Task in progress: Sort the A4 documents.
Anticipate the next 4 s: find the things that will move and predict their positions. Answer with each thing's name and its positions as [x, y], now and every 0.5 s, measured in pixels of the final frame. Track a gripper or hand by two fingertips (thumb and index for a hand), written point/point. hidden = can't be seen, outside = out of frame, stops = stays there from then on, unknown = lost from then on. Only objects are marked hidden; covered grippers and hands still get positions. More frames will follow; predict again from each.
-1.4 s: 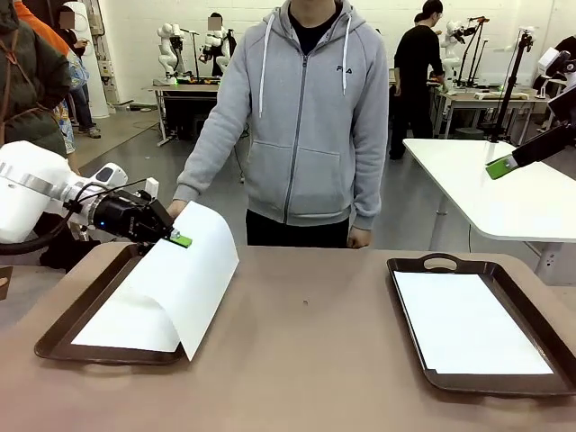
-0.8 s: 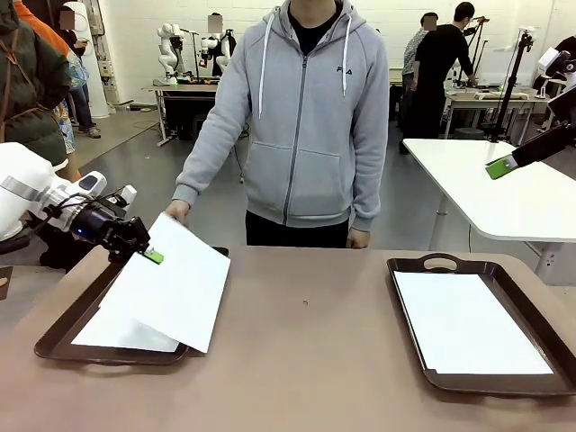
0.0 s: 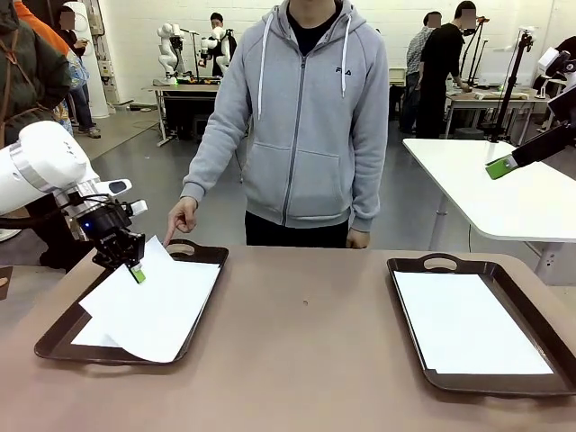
hand on the left: [191, 228]/[165, 247] [193, 228]/[166, 249] [195, 227]/[167, 249] [196, 223]/[169, 245] [197, 220]/[171, 240] [204, 215]/[182, 231] [231, 212]/[222, 215] [248, 230]/[243, 234] [255, 237]/[249, 242]
robot's left gripper: [140, 282]/[140, 282] [130, 287]/[130, 287] [129, 289]/[129, 289] [137, 285]/[125, 289] [140, 280]/[115, 288] [138, 276]/[105, 285] [141, 272]/[106, 283] stops

